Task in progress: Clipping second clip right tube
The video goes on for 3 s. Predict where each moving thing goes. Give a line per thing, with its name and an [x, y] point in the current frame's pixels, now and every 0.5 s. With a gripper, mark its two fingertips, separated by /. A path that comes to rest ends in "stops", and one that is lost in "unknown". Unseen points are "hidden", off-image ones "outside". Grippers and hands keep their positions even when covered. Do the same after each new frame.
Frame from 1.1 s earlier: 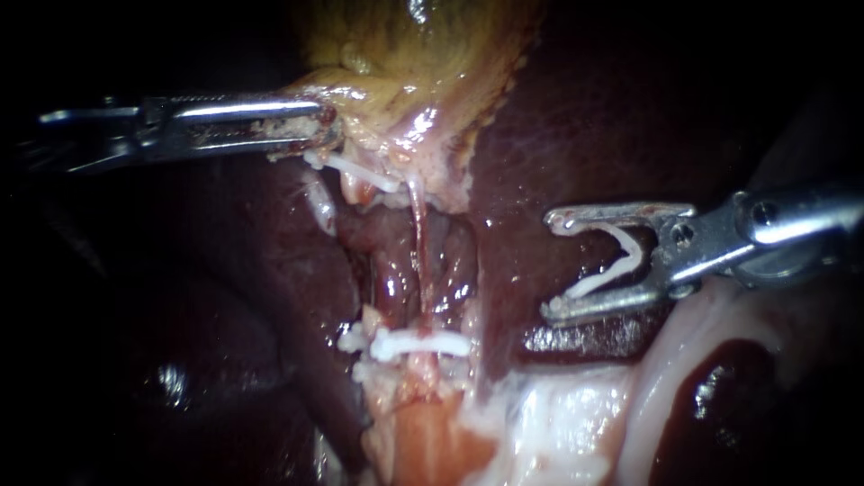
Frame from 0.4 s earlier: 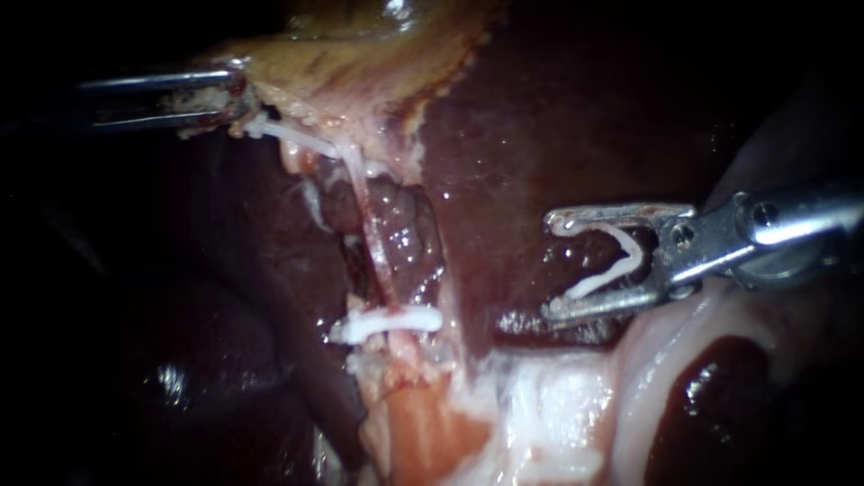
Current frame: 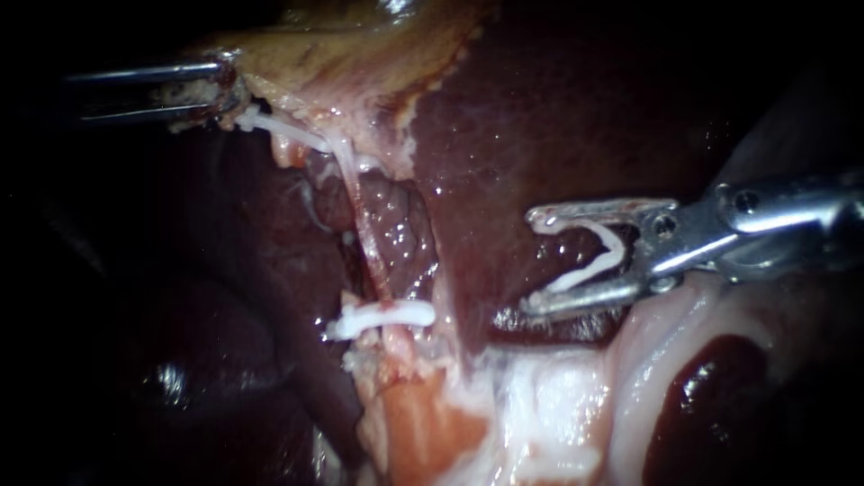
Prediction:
white surgical clip: [586, 255] [477, 268] [411, 284] [384, 308] [374, 322] [369, 333] [365, 339]
left gripper: [234, 66]/[242, 101] [238, 70]/[245, 105] [241, 71]/[248, 106] [244, 72]/[251, 108] stops
right gripper: [529, 217]/[522, 308] [430, 238]/[413, 315] [366, 259]/[343, 330] [329, 288]/[321, 359] [313, 307]/[309, 373] [308, 326]/[307, 369] [305, 337]/[306, 362]

